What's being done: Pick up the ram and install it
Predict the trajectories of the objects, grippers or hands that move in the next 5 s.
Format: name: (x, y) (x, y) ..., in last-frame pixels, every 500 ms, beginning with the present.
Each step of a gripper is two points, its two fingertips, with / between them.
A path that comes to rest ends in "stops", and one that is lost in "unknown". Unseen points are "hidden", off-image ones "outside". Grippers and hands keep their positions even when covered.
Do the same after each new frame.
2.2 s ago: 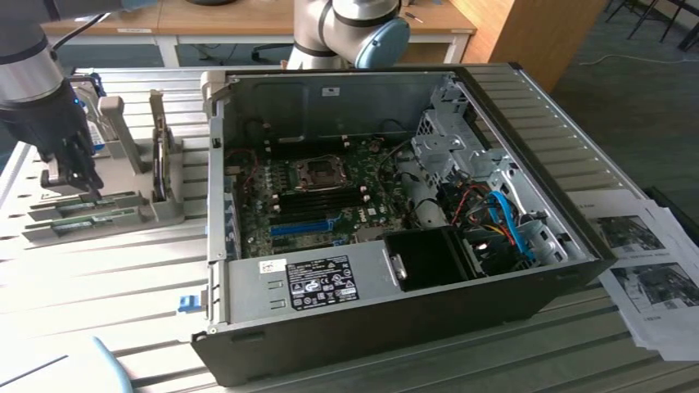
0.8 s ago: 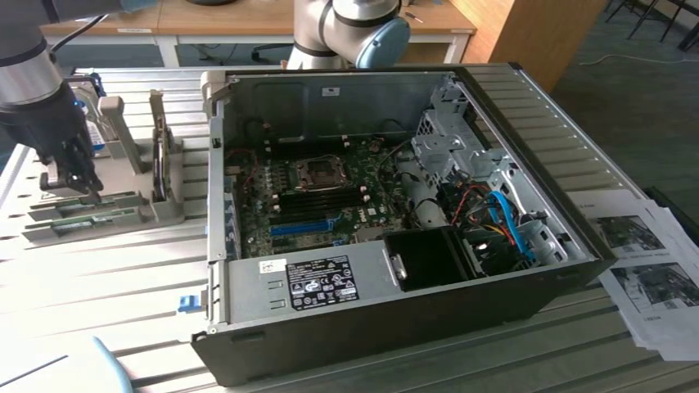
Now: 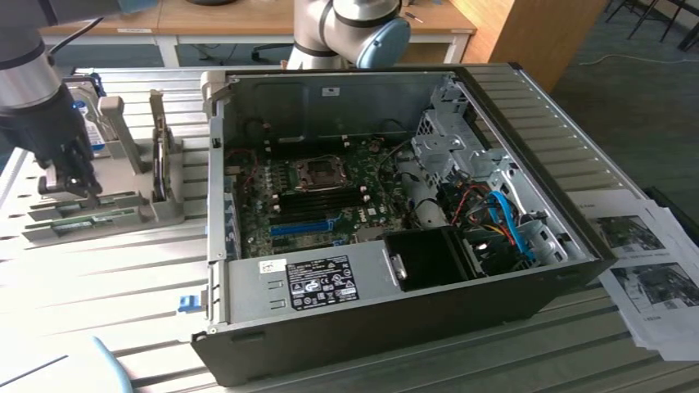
black robot gripper: (90, 207)/(94, 200) (89, 209)/(94, 202) (88, 211)/(93, 203) (88, 213)/(93, 205) (87, 214)/(93, 206) (88, 215)/(93, 207) (90, 217)/(94, 209) (91, 219)/(96, 211) stops

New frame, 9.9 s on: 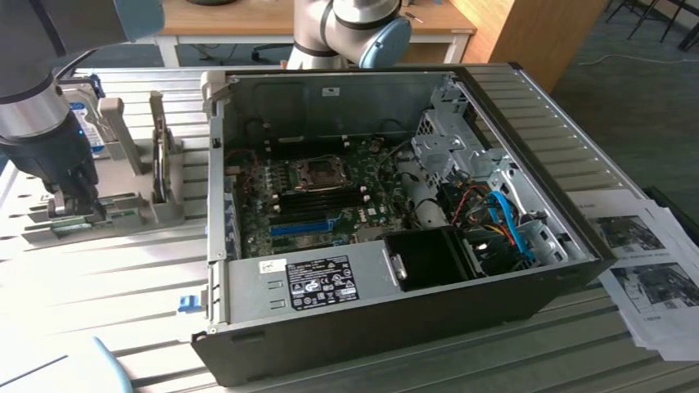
green RAM stick: (82, 224) (82, 224) (82, 223) (82, 222) (80, 221) (78, 219) (76, 216) (73, 213) (72, 212) (70, 210) (68, 206)
black robot gripper: (95, 223)/(96, 219) (95, 223)/(96, 219) (95, 222)/(96, 218) (94, 220)/(95, 217) (92, 218)/(93, 215) (91, 216)/(92, 213) (89, 214)/(90, 210) (88, 212)/(89, 209) (86, 210)/(87, 207) (85, 208)/(86, 204) (82, 204)/(83, 201)

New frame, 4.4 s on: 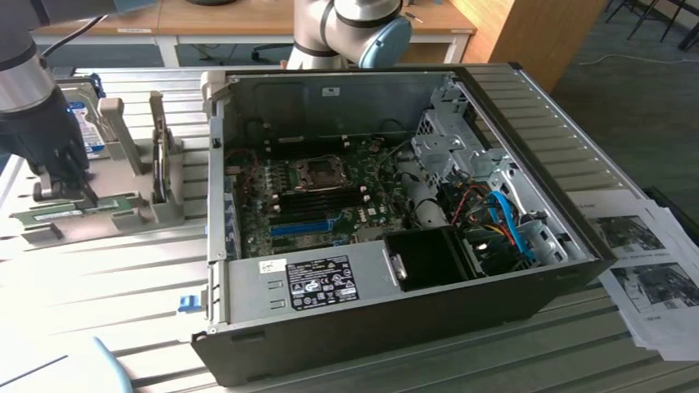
green RAM stick: (71, 211) (68, 207) (66, 203) (63, 200) (60, 196) (57, 192) (55, 188) (52, 183) (49, 179) (47, 174) (44, 169)
black robot gripper: (85, 209)/(86, 205) (83, 205)/(84, 202) (80, 201)/(81, 198) (78, 197)/(79, 194) (75, 194)/(76, 190) (73, 190)/(74, 186) (70, 186)/(71, 182) (67, 181)/(68, 178) (64, 177)/(65, 173) (60, 172)/(61, 169) (57, 167)/(58, 164)

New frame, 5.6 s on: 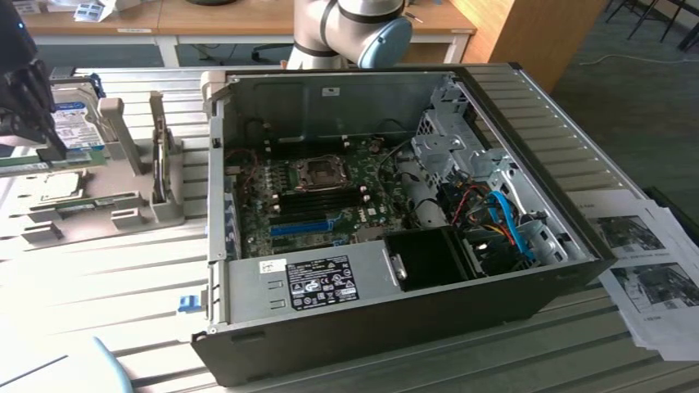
green RAM stick: (40, 163) (37, 158) (34, 153) (31, 148) (28, 143) (25, 137) (22, 132) (19, 127) (17, 123) stops
black robot gripper: (52, 160)/(54, 157) (49, 155)/(50, 152) (46, 150)/(47, 147) (42, 145)/(43, 142) (39, 140)/(40, 137) (36, 135)/(37, 132) (32, 130)/(33, 127) (28, 124)/(29, 121) (26, 121)/(27, 117) stops

